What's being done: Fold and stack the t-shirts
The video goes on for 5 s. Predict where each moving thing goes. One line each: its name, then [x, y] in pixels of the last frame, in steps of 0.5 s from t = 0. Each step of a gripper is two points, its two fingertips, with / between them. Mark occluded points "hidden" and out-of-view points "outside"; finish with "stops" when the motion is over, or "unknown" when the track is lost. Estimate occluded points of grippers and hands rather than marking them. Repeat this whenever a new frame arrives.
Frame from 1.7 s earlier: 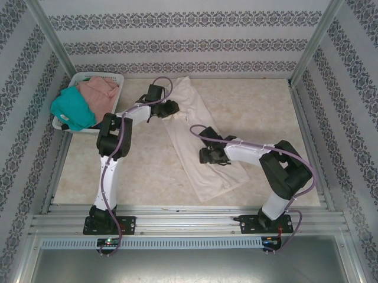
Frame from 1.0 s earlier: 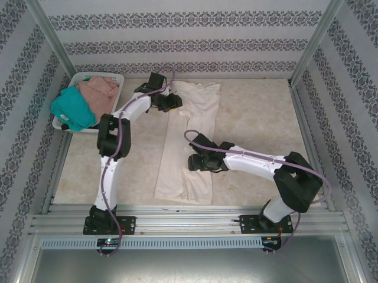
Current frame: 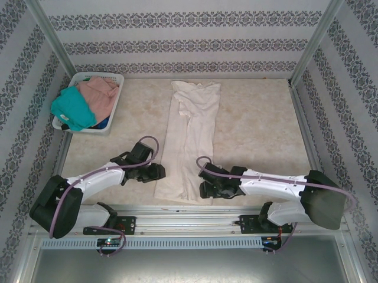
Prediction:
cream t-shirt: [190, 143] [190, 144] [189, 144] [189, 144] [189, 144] [189, 144] [189, 144] [190, 138] [190, 129] [190, 122] [190, 120]
robot's left gripper: [157, 177]/[164, 175] [161, 186]/[165, 186] [159, 193]/[163, 192] [159, 196]/[165, 195] [151, 202]/[158, 201] [158, 199]/[165, 197] [156, 203]/[163, 202] [165, 195]/[165, 195] [175, 148]/[175, 148] [171, 125]/[171, 125] [170, 117]/[173, 115]
robot's right gripper: [205, 193]/[217, 192] [204, 201]/[216, 200] [210, 199]/[213, 199] [208, 203]/[217, 203] [210, 203]/[214, 203] [211, 201]/[212, 201] [210, 199]/[212, 199] [213, 193]/[214, 193] [215, 149]/[216, 149] [210, 124]/[212, 125] [209, 116]/[217, 118]

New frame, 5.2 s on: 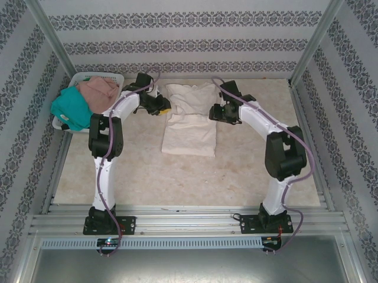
cream t-shirt: [190, 120] [190, 120] [190, 120] [190, 120] [190, 120] [191, 121] [191, 121] [191, 121] [186, 126] [185, 130] [185, 130]
robot's left gripper: [167, 111]/[170, 109] [176, 123]/[179, 121] [164, 126]/[167, 125] [158, 144]/[164, 142] [161, 148]/[161, 148] [162, 154]/[166, 153] [160, 151]/[164, 150] [169, 151]/[169, 151] [164, 160]/[164, 160] [158, 157]/[163, 156] [161, 154]/[163, 154]
robot's right gripper: [212, 117]/[221, 119] [200, 127]/[208, 128] [208, 128]/[215, 129] [199, 151]/[207, 151] [205, 155]/[211, 155] [211, 155]/[220, 157] [213, 156]/[218, 157] [212, 155]/[217, 156] [214, 158]/[214, 158] [211, 165]/[216, 165] [211, 165]/[217, 165]

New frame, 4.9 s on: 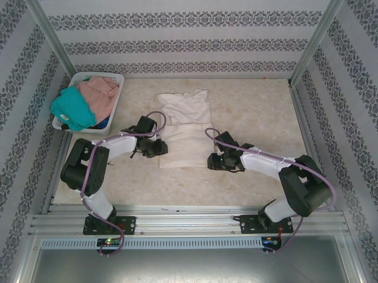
robot's left gripper: [161, 154]/[166, 153] [158, 155]/[163, 154] [162, 156]/[163, 156] [160, 159]/[162, 159] [158, 162]/[158, 162] [153, 170]/[159, 168] [158, 172]/[164, 170] [156, 173]/[164, 171] [154, 175]/[159, 174] [162, 169]/[163, 169] [162, 148]/[162, 148]
robot's right gripper: [211, 165]/[218, 166] [213, 164]/[216, 164] [212, 161]/[216, 162] [212, 161]/[216, 162] [214, 161]/[216, 162] [208, 166]/[215, 166] [207, 169]/[213, 170] [209, 169]/[210, 169] [209, 169]/[209, 169] [211, 164]/[212, 164] [211, 140]/[211, 140]

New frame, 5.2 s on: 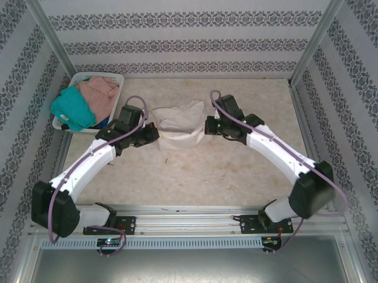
cream t-shirt: [181, 125] [183, 123] [182, 121] [181, 120] [183, 121] [183, 121] [202, 117] [224, 113] [231, 111] [234, 111] [263, 107]
robot's left gripper: [157, 135]/[157, 135] [156, 110]/[156, 110] [156, 105]/[156, 105] [150, 103]/[154, 102] [161, 114]/[165, 113] [156, 108]/[164, 106] [120, 114]/[138, 106] [115, 123]/[134, 114] [113, 122]/[132, 114] [114, 125]/[132, 116] [115, 126]/[134, 118]
robot's right gripper: [208, 126]/[208, 126] [200, 102]/[200, 102] [192, 98]/[199, 99] [186, 97]/[194, 98] [199, 114]/[201, 114] [187, 113]/[197, 112] [191, 122]/[202, 120] [244, 103]/[255, 104] [219, 100]/[232, 99] [217, 119]/[229, 119] [246, 113]/[257, 114]

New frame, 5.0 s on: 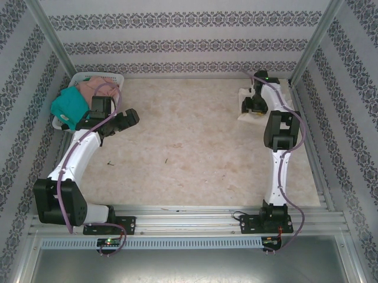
cream t-shirt: [263, 107] [266, 104] [268, 100] [270, 96] [271, 94] [270, 96] [265, 102] stops
robot's left gripper: [115, 126]/[134, 118] [115, 126]/[133, 117] [113, 131]/[132, 123] [110, 130]/[130, 122] [109, 130]/[129, 122] [108, 133]/[128, 125] [104, 134]/[125, 127] [106, 137]/[126, 130] [101, 140]/[122, 133] [122, 135]/[142, 135] [118, 132]/[138, 134]
robot's right gripper: [246, 113]/[257, 114] [249, 125]/[263, 130] [260, 121]/[269, 130] [260, 103]/[268, 111] [252, 82]/[263, 87] [248, 99]/[258, 101] [248, 109]/[260, 110] [260, 108]/[271, 114] [251, 114]/[271, 120] [252, 137]/[273, 140] [256, 128]/[277, 131]

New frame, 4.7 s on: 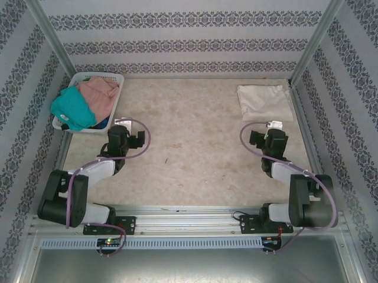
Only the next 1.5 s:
robot's left gripper: [118, 130]/[139, 132] [110, 135]/[130, 135] stops
robot's right gripper: [257, 132]/[277, 136] [253, 128]/[274, 130] [242, 130]/[261, 129] [244, 128]/[263, 128]

